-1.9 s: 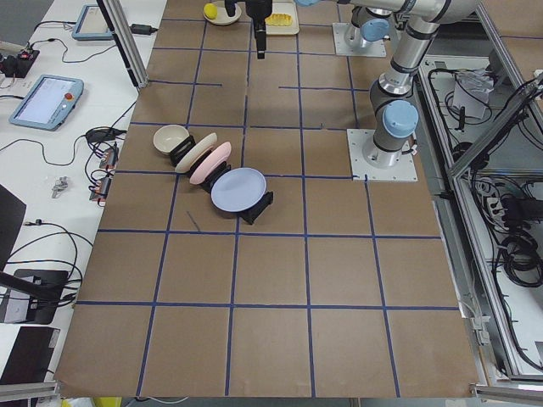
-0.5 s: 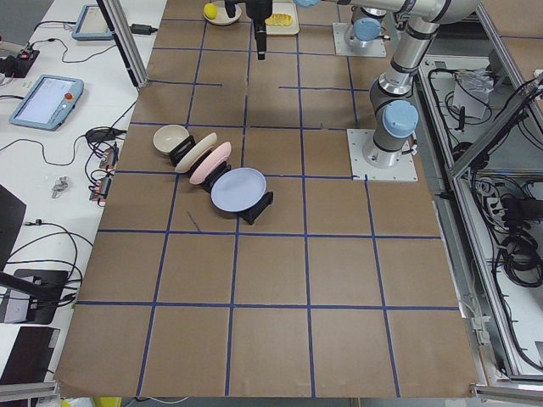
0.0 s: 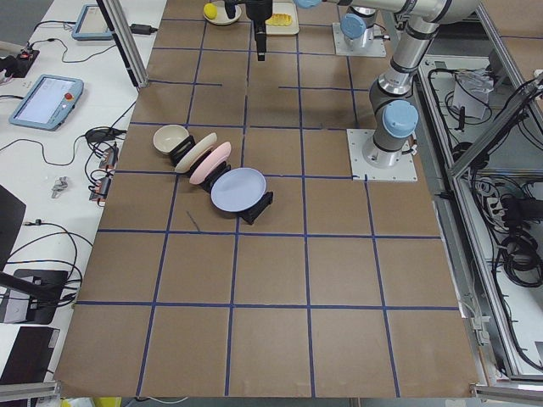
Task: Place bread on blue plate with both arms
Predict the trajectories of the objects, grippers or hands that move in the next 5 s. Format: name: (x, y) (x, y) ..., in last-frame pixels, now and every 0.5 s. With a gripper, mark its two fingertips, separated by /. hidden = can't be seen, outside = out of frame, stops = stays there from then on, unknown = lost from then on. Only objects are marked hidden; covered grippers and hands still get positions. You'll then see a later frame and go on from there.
blue plate: (238, 189) (238, 189) (238, 189) (238, 189) (238, 189) (238, 189) (238, 189) (238, 189) (242, 182) (247, 170) (251, 145)
yellow bread: (277, 19) (277, 19) (277, 19) (277, 19) (277, 19) (277, 19) (277, 19) (277, 19) (280, 13) (283, 3) hidden
robot's left gripper: (261, 61)/(259, 43) (257, 79)/(256, 60) (253, 125)/(250, 103) (250, 180)/(250, 154) (240, 218)/(242, 192) (233, 223)/(234, 198) (234, 219)/(235, 202) (234, 211)/(234, 210) (233, 207)/(233, 206) (243, 193)/(243, 192) (258, 161)/(258, 160)
robot's right gripper: outside (286, 6)/outside (281, 14)/(280, 5) (277, 22)/(277, 15) (278, 22)/(278, 14) (279, 20)/(279, 13) (279, 21)/(278, 14) (279, 20)/(279, 18) (280, 14)/(280, 13) outside outside

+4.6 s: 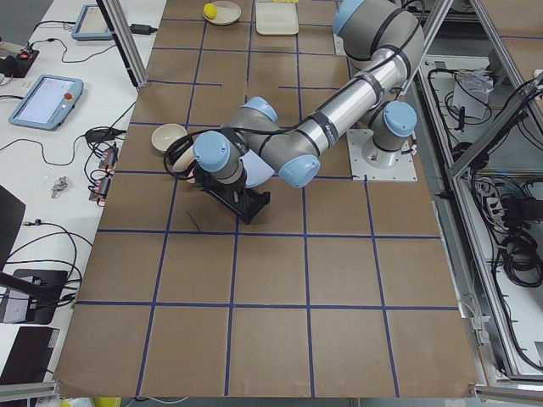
blue plate: (249, 167) (251, 137) (254, 107) (255, 85) (253, 85) stops
yellow bread: (284, 0) hidden hidden hidden hidden hidden hidden (266, 15) (264, 29) (260, 50) (256, 72)
robot's left gripper: (247, 186)/(247, 185) (259, 150)/(259, 148) (254, 114)/(254, 113) (248, 99)/(248, 98) (242, 92)/(242, 91) (239, 88)/(240, 85) (235, 98)/(238, 79) (252, 93)/(253, 74) (253, 73)/(256, 56) (254, 73)/(255, 55) (256, 66)/(258, 48)
robot's right gripper: outside outside outside outside outside outside outside (280, 11)/(280, 10) (266, 35)/(266, 34) (255, 60)/(255, 59) (256, 73)/(256, 72)

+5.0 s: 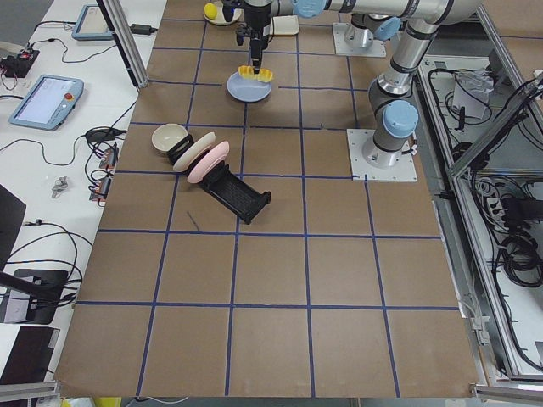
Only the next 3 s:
yellow bread: (255, 74) (255, 80) (255, 86) stops
robot's right gripper: (256, 73)/(256, 72) (256, 79)/(256, 76) (253, 81)/(254, 70) (241, 71)/(243, 59) (239, 52)/(241, 40) (253, 12)/outside outside

